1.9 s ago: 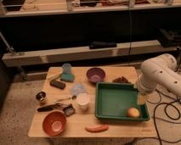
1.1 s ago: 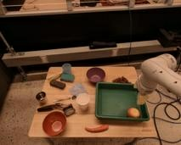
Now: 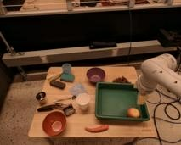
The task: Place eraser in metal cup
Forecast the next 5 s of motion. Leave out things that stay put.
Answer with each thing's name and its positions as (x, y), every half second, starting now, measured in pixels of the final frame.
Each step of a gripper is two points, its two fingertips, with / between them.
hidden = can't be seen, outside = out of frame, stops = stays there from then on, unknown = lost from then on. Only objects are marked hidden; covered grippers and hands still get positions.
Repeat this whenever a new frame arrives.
robot's right gripper: (139, 102)/(135, 85) (139, 101)/(134, 84) (123, 93)/(118, 75) (101, 85)/(95, 67) (86, 82)/(81, 64) (86, 82)/(81, 64) (76, 79)/(72, 61) (59, 76)/(55, 59) (52, 76)/(48, 60) (54, 77)/(51, 62) (56, 78)/(53, 63)

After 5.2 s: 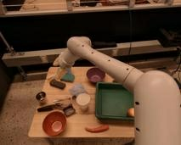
dark rectangular eraser: (58, 84) (58, 84) (58, 84) (58, 84) (58, 84) (58, 84) (58, 84) (58, 85) (57, 86) (55, 83) (52, 80)
robot's right gripper: (57, 78)/(54, 63) (62, 83)/(60, 69) (64, 86)/(63, 74) (64, 86)/(63, 74) (62, 87)/(63, 75) (61, 88)/(62, 77) (60, 89)/(62, 78) (59, 89)/(61, 80) (60, 85)/(60, 84) (60, 81)/(61, 81) (57, 76)/(57, 75)

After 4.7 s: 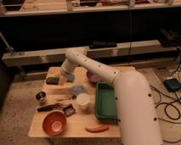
dark rectangular eraser: (54, 81) (50, 80) (44, 82) (39, 86) (39, 90) (38, 93) stops
robot's right gripper: (59, 78)/(59, 78) (56, 77)/(56, 76) (51, 79)/(51, 78) (46, 83)/(46, 82) (45, 87)/(45, 86) (45, 90)/(44, 89) (44, 90)/(44, 89) (45, 93)/(42, 86) (44, 93)/(42, 86) (46, 96)/(41, 83) (47, 96)/(42, 82)

